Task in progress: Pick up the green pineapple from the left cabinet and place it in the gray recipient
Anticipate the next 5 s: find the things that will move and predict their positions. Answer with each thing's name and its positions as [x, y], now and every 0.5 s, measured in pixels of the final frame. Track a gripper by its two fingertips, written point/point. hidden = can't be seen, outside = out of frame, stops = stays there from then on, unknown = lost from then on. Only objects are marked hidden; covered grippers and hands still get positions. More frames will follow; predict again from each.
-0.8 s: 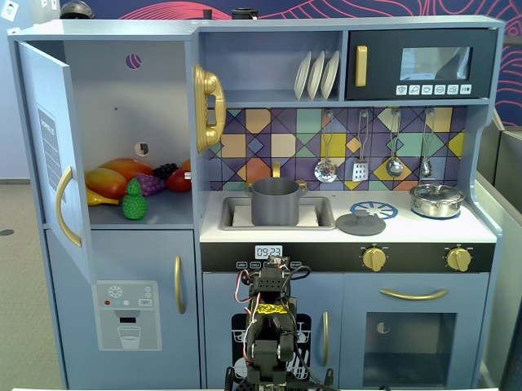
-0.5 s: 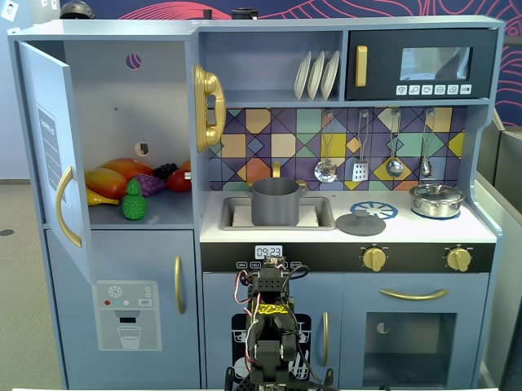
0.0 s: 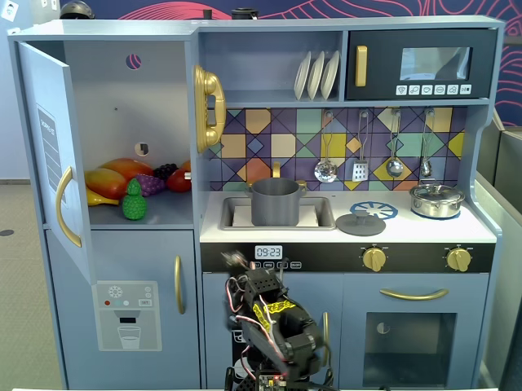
green toy pineapple: [135, 200] [135, 200] [135, 200] [135, 200] [135, 200] [141, 172] hidden hidden hidden hidden [271, 197]
black robot gripper: [229, 266]/[234, 263] [190, 244]/[204, 240] [151, 223]/[173, 217] [117, 205]/[148, 197] [121, 208]/[145, 200] [127, 179]/[150, 173] [173, 167]/[195, 164] [229, 162]/[250, 161] [262, 162]/[284, 162] [260, 172]/[285, 172] [259, 213]/[278, 211]

